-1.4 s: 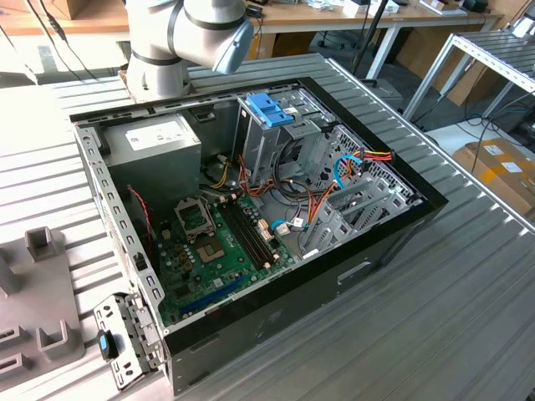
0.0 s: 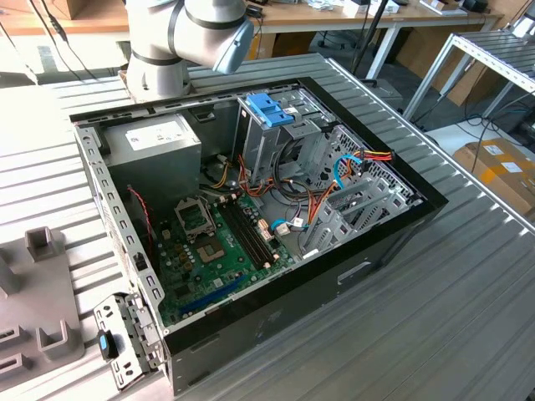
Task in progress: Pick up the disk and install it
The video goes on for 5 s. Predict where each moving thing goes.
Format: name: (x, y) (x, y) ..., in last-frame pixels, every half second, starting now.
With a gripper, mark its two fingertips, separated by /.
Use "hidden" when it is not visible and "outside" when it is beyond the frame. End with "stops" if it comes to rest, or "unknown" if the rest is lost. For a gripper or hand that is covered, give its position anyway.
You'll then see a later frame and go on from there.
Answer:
hard disk in blue caddy: hidden (1, 165) (4, 159) (7, 152) (9, 145) (11, 135) (14, 125) (16, 116) (18, 107) (20, 101) (23, 97)

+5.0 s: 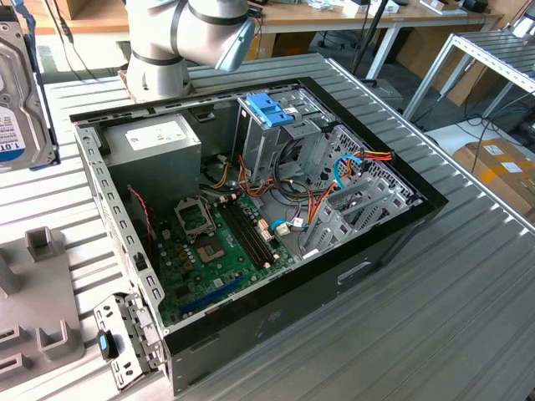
hard disk in blue caddy: (23, 97) (26, 95) (29, 93) (32, 92) (35, 91) (39, 91) (43, 90) (52, 90) (58, 90) (62, 90) (65, 90)
gripper: outside outside outside outside outside outside outside (14, 71)/(23, 93) (21, 71)/(29, 93) (27, 70)/(36, 92) (34, 70)/(43, 91)

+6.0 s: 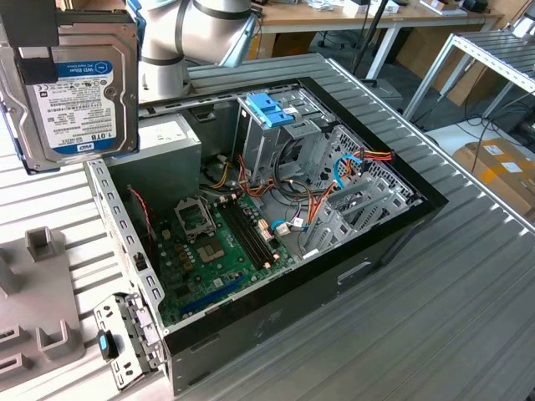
hard disk in blue caddy: (73, 90) (78, 90) (82, 89) (85, 89) (89, 88) (93, 87) (97, 87) (102, 86) (107, 86) (112, 86) (118, 85)
gripper: (46, 69)/(55, 91) (52, 69)/(61, 90) (57, 69)/(66, 90) (61, 69)/(71, 90) (66, 69)/(76, 89) (72, 68)/(82, 89) (77, 68)/(87, 89) (81, 68)/(91, 88) (86, 68)/(97, 88) (93, 67)/(103, 88) (98, 67)/(109, 87)

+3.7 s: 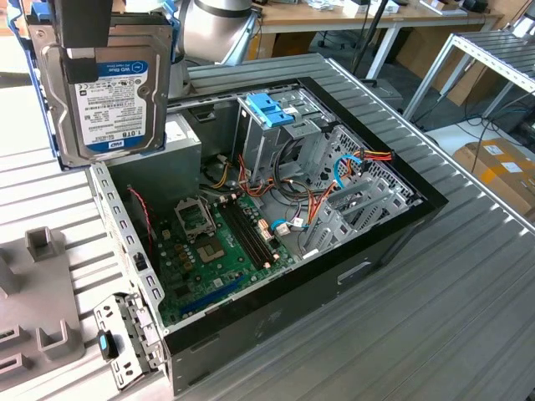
hard disk in blue caddy: (104, 86) (109, 86) (114, 86) (120, 85) (127, 85) (132, 84) (136, 84) (141, 84) (146, 84) (151, 84) (156, 84)
gripper: (83, 68)/(94, 88) (88, 68)/(99, 88) (95, 67)/(106, 87) (101, 67)/(112, 87) (107, 67)/(118, 87) (112, 67)/(123, 86) (116, 67)/(127, 86) (121, 66)/(132, 86) (125, 66)/(137, 86) (130, 66)/(142, 86) (136, 66)/(148, 85)

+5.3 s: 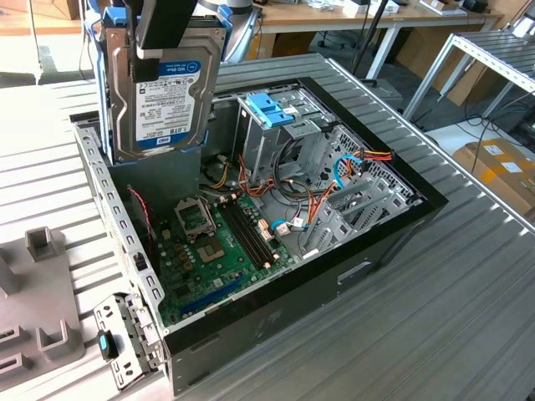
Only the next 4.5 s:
hard disk in blue caddy: (159, 84) (164, 84) (170, 85) (178, 87) (182, 89) (186, 90) (190, 91) (194, 92) (199, 94) (202, 95)
gripper: (140, 66)/(151, 85) (145, 66)/(157, 85) (151, 67)/(163, 85) (158, 69)/(170, 88) (162, 70)/(174, 90) (166, 72)/(179, 91) (170, 73)/(183, 92) (174, 74)/(187, 93) (178, 75)/(191, 94) (182, 76)/(196, 95)

